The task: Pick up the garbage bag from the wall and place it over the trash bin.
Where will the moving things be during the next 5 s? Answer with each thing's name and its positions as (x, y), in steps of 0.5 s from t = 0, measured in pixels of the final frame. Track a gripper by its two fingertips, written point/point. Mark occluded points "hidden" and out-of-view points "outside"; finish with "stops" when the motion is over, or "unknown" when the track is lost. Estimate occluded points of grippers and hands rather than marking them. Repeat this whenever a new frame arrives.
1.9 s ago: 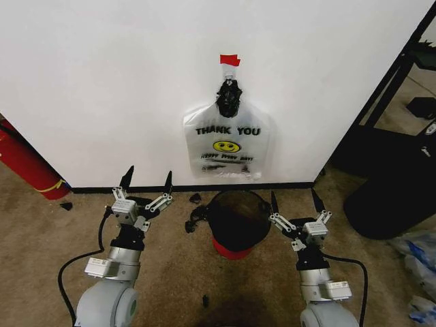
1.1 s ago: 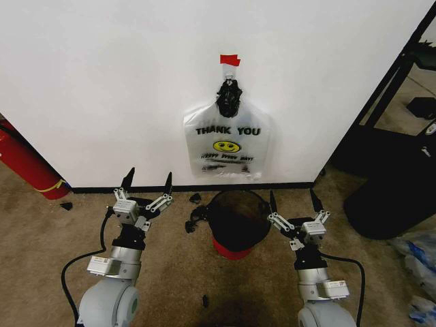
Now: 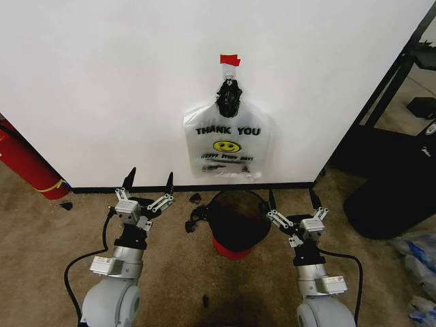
robot's left gripper: (136, 169)/(170, 173) (135, 168)/(170, 172) (138, 174)/(174, 179) (139, 175)/(174, 181) stops
robot's right gripper: (306, 188)/(272, 192) (305, 188)/(271, 191) (295, 174)/(266, 173) (262, 141)/(236, 142) (238, 116)/(211, 121) (240, 112)/(218, 116) (238, 109)/(222, 112) (236, 109)/(220, 113) (232, 109)/(222, 111) (230, 110)/(230, 110) (229, 126)/(229, 126)

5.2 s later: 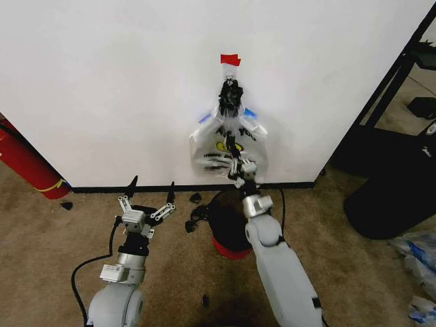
translucent smiley plastic bag with blue handles: (228, 144) (234, 149) (239, 163) (241, 169) (246, 165) (246, 159) (242, 155) (239, 150) stops
robot's left gripper: (138, 177)/(172, 183) (136, 177)/(171, 182) (135, 177)/(171, 182) (134, 176)/(170, 181) (136, 178)/(172, 183) (136, 178)/(171, 183) (137, 178)/(171, 183) (142, 177)/(175, 183) (165, 174)/(196, 183) (217, 160)/(239, 176) (227, 155)/(238, 163)
robot's right gripper: (231, 147)/(231, 147) (244, 180)/(243, 180) (250, 209)/(250, 209) (250, 226)/(250, 226) (260, 224)/(260, 224) (283, 204)/(275, 204) (292, 205)/(273, 205) (300, 213)/(272, 214) (297, 205)/(268, 210) (328, 185)/(292, 187) (328, 184)/(292, 184)

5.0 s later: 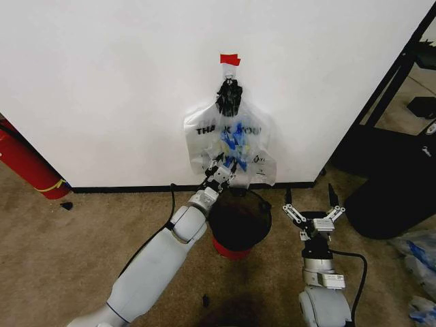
translucent smiley plastic bag with blue handles: (238, 149) (238, 149) (238, 149) (239, 150) (239, 150) (236, 150) (234, 149) (237, 150) (239, 155) (238, 162) (240, 163)
robot's left gripper: (226, 155)/(239, 164) (228, 158)/(230, 159) (224, 161)/(224, 161) (225, 165)/(225, 165) (234, 161)/(234, 161) (233, 160)/(233, 160) (228, 160)/(228, 160) (229, 163)/(229, 163) (217, 169)/(217, 169) (204, 185)/(204, 185) (203, 185)/(203, 185)
robot's right gripper: (329, 184)/(292, 184) (325, 185)/(290, 186) (325, 187)/(290, 187) (306, 171)/(277, 176) (263, 151)/(244, 171) (249, 149)/(240, 170) (238, 155)/(235, 164) (252, 158)/(252, 158) (267, 173)/(267, 173) (271, 198)/(271, 198) (280, 198)/(280, 198)

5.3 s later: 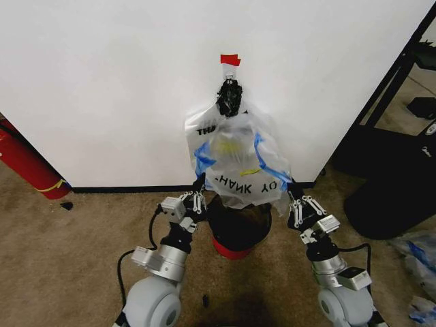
translucent smiley plastic bag with blue handles: (241, 163) (241, 177) (240, 191) (236, 201) (240, 213) (239, 225) (241, 229) (243, 232) (243, 236) (242, 241) (242, 242)
robot's left gripper: (203, 175)/(203, 175) (200, 175)/(200, 175) (204, 192)/(204, 192) (205, 199)/(206, 199) (199, 224)/(199, 224) (196, 236)/(196, 236) (199, 235)/(200, 235) (199, 237)/(200, 237) (201, 239)/(209, 242) (184, 255)/(205, 269) (187, 255)/(212, 271)
robot's right gripper: (288, 180)/(288, 180) (291, 179)/(291, 179) (282, 191)/(282, 191) (270, 211)/(270, 211) (282, 227)/(282, 227) (284, 242)/(284, 242) (285, 242)/(285, 242) (283, 238)/(283, 238) (282, 231)/(275, 232) (301, 227)/(282, 237) (300, 224)/(278, 240)

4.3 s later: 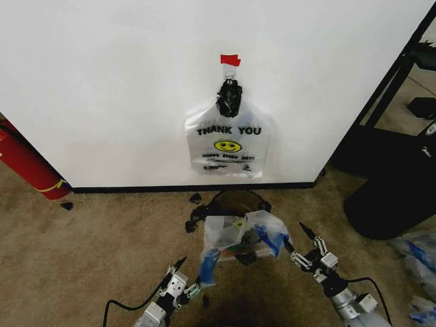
translucent smiley plastic bag with blue handles: (242, 240) (242, 242) (242, 243) (242, 243) (242, 243) (242, 243) (243, 244) (244, 245) (233, 224) (237, 225) (237, 233)
red trash bin with black rim: (238, 223) (238, 223) (238, 223) (238, 223) (238, 223) (237, 224) (237, 225) (236, 225) (214, 217) (215, 228) (213, 232)
robot's left gripper: (194, 246)/(210, 254) (186, 256)/(210, 272) (176, 251)/(201, 268) (165, 251)/(188, 267) (177, 201)/(201, 216) (210, 186)/(229, 198) (224, 185)/(236, 195) (230, 190)/(233, 193) (220, 199)/(220, 199) (185, 211)/(186, 211) (183, 236)/(183, 236)
robot's right gripper: (292, 229)/(278, 234) (301, 225)/(279, 240) (310, 220)/(289, 243) (313, 221)/(293, 247) (337, 178)/(306, 189) (411, 173)/(363, 170) (415, 173)/(365, 170) (408, 178)/(358, 176) (401, 177)/(353, 176) (384, 177)/(338, 179) (387, 185)/(340, 186)

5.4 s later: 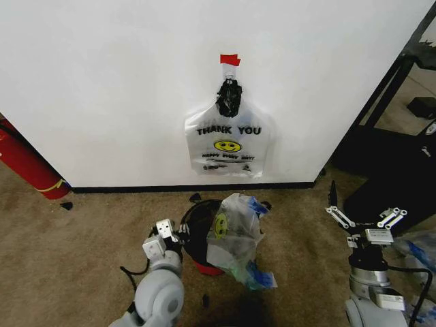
translucent smiley plastic bag with blue handles: (238, 239) (240, 240) (240, 240) (241, 240) (241, 239) (236, 238) (235, 237) (237, 238) (236, 238) (239, 241) (245, 245)
red trash bin with black rim: (212, 236) (215, 236) (215, 236) (215, 236) (215, 236) (215, 236) (215, 236) (215, 236) (215, 236) (219, 239) (226, 243)
robot's left gripper: (175, 221)/(185, 218) (226, 203)/(253, 212) (251, 220)/(280, 231) (245, 217)/(259, 223) (231, 217)/(231, 217) (212, 217)/(212, 217) (214, 217)/(215, 217) (222, 213)/(222, 213) (217, 215)/(217, 215) (217, 217)/(217, 217) (222, 222)/(222, 222)
robot's right gripper: (381, 182)/(335, 184) (375, 190)/(336, 191) (380, 195)/(341, 194) (375, 197)/(336, 196) (353, 196)/(318, 199) (306, 203)/(280, 213) (278, 210)/(257, 221) (259, 219)/(243, 230) (251, 221)/(235, 229) (243, 224)/(235, 226) (247, 232)/(247, 232)

